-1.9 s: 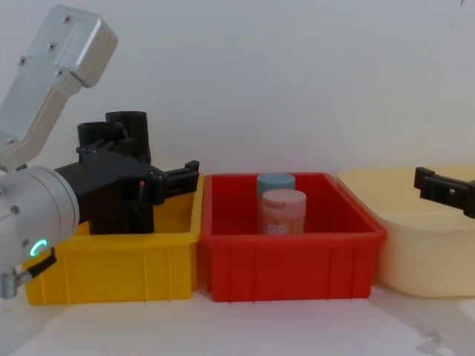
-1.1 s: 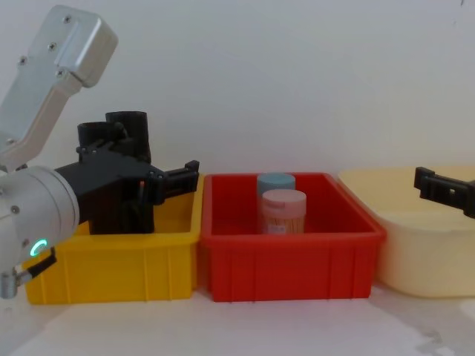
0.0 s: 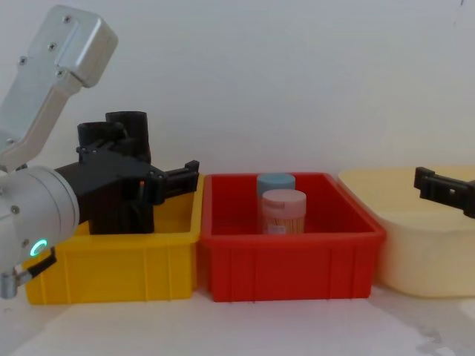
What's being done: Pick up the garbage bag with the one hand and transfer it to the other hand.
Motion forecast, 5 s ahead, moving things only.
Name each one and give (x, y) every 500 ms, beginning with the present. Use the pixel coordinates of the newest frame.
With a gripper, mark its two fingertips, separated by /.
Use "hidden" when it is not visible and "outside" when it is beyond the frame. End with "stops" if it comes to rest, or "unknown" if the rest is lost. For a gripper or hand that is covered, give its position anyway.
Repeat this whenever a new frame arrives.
black garbage bag roll: (106, 196) (106, 196) (106, 196) (106, 196) (106, 196) (106, 196) (106, 196) (109, 195) (118, 194) (127, 193) (130, 183)
left gripper: (194, 178)/(129, 151) (194, 178)/(130, 151) (210, 178)/(144, 151) (177, 182)/(107, 157) (122, 181)/(50, 158) (101, 185)/(32, 165) (114, 187)/(51, 173) (138, 186)/(81, 175) (153, 185)/(104, 175) (157, 183)/(123, 175) (157, 174)/(128, 166)

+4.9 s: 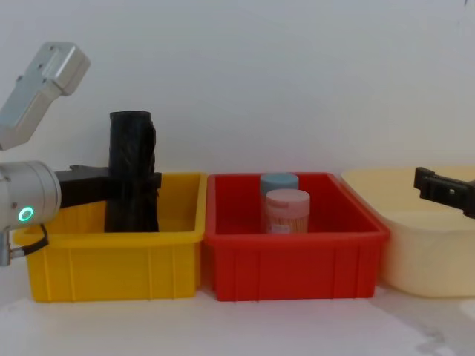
black garbage bag roll: (130, 191) (130, 151) (143, 126) (171, 106) (195, 74) (205, 56) (207, 51) stops
left gripper: (157, 182)/(128, 174) (157, 143)/(128, 136) (172, 119)/(141, 112) (202, 100)/(170, 93) (228, 65)/(197, 61) (238, 44)/(207, 43) (241, 38)/(210, 37) stops
right gripper: (420, 182)/(474, 175) (420, 182)/(474, 175) (420, 182)/(474, 175) (420, 182)/(474, 175) (420, 182)/(474, 175) (415, 164)/(474, 157) (372, 138)/(436, 131) (322, 119)/(386, 112) (278, 132)/(338, 120) (245, 135)/(299, 117) (213, 137)/(262, 114)

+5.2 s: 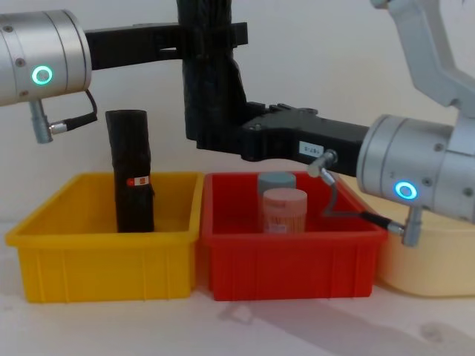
black garbage bag roll: (209, 48) (209, 48) (209, 48) (207, 47) (208, 47) (241, 51) (302, 57) (378, 63) (440, 86) (467, 153) (474, 190)
left gripper: (242, 35)/(211, 35) (242, 35)/(211, 35) (242, 35)/(211, 35) (242, 35)/(211, 35) (248, 35)/(206, 34) (254, 35)/(202, 33) stops
right gripper: (201, 137)/(250, 114) (180, 123)/(227, 109) (169, 116)/(212, 102) (175, 110)/(199, 102) (175, 109)/(199, 102) (208, 115)/(233, 108) (272, 120)/(298, 112) (350, 123)/(377, 115) (415, 142)/(443, 134) (439, 164)/(468, 157) (442, 169)/(473, 163)

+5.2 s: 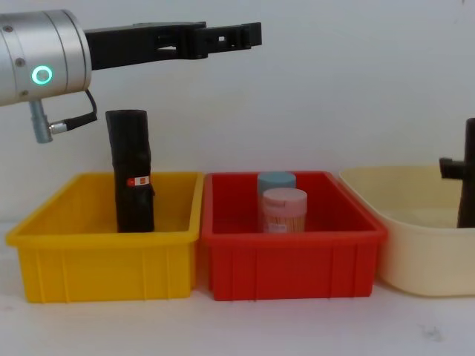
right gripper: (444, 168)/(474, 162) (461, 139)/(474, 133) outside outside outside (370, 200)/(427, 182) (322, 205)/(375, 185) (283, 206)/(334, 185) (264, 208)/(314, 188) (257, 212)/(304, 192) (256, 212)/(290, 196)

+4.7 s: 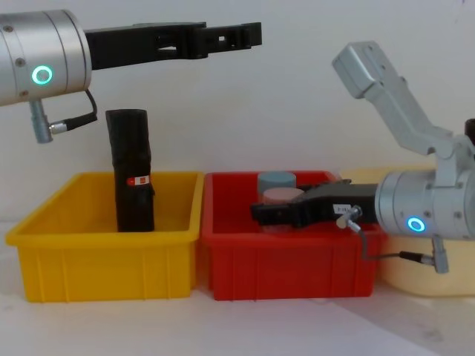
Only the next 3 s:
toothpick jar with pink lid: (282, 228) (281, 227) (295, 214) (342, 150) (376, 114) (391, 148) (399, 222)
right gripper: (255, 213)/(300, 193) (258, 212)/(284, 199) (273, 197)/(300, 185) (321, 131)/(348, 125) (358, 92)/(384, 89) (368, 116)/(400, 112) (367, 148)/(419, 138)

